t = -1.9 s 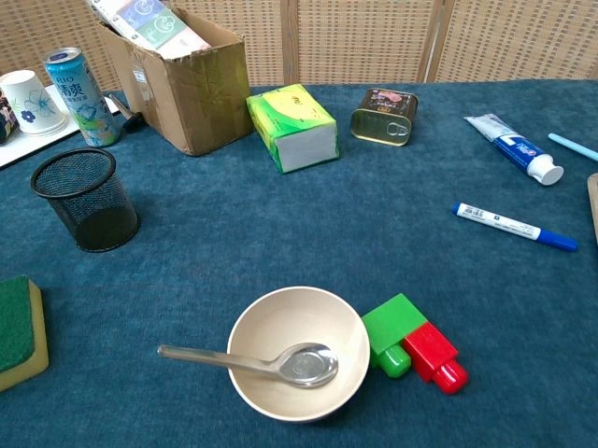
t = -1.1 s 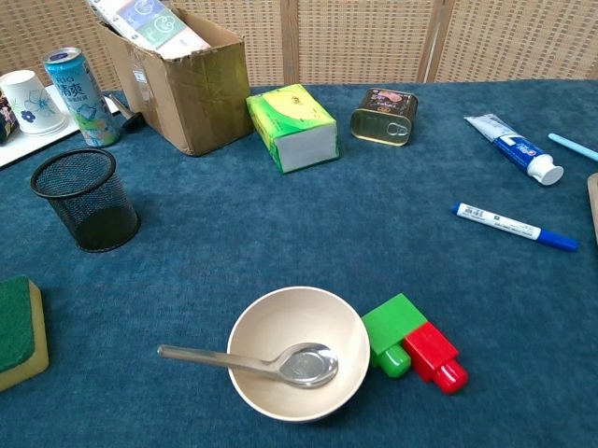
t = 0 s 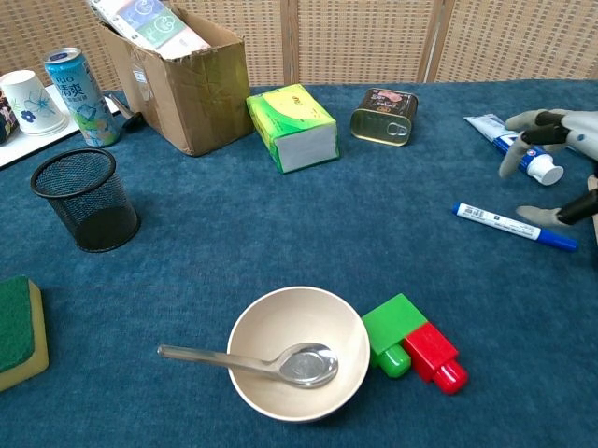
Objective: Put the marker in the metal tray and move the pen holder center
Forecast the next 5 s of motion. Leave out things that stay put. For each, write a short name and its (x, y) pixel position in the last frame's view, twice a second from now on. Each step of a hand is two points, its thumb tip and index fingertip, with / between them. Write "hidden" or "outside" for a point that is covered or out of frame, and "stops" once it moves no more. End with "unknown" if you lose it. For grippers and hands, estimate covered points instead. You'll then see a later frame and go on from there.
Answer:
white marker with blue cap: (515, 227) (515, 227) (515, 227) (515, 227) (517, 222) (520, 220) (528, 208) (572, 164) (588, 108) (591, 88) (591, 84)
left robot hand: outside outside outside outside outside outside outside outside outside (29, 211)/(59, 119) (63, 218)/(90, 128)
right robot hand: (518, 211)/(502, 175) (492, 220)/(484, 192) (491, 227)/(485, 202) (497, 227)/(493, 202) (509, 228)/(505, 206) (514, 230)/(519, 213) (521, 217)/(528, 199) (572, 177)/(577, 158) outside outside outside

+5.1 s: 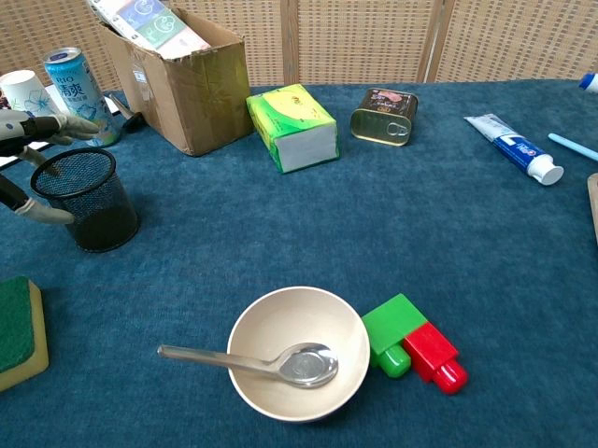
white marker with blue cap: (591, 83) (594, 78) (596, 75) hidden hidden hidden hidden hidden hidden (574, 159) (493, 154)
black mesh pen holder: (89, 200) (106, 193) (186, 176) (342, 189) (379, 209) (388, 217) stops
left robot hand: (72, 219)/(97, 130) (101, 205)/(122, 140) (180, 187)/(205, 131) (345, 202)/(367, 138) (381, 222)/(397, 146) (344, 196)/(369, 92) (214, 127)/(250, 7) outside outside outside outside

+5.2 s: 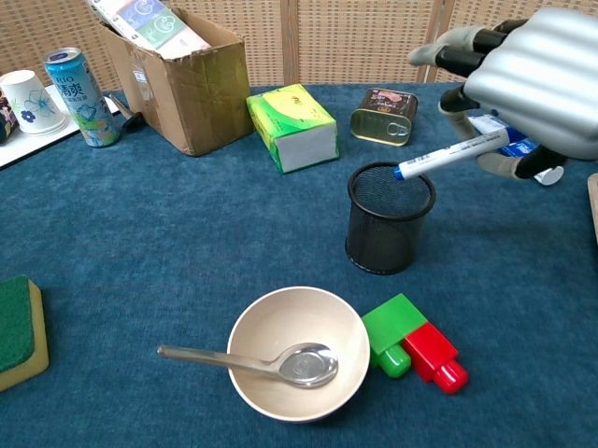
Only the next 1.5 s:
white marker with blue cap: (461, 152) (453, 155) (435, 172) (393, 203)
right robot hand: (478, 160)/(470, 139) (469, 160)/(461, 142) (468, 159)/(438, 137) (477, 146)/(384, 89)

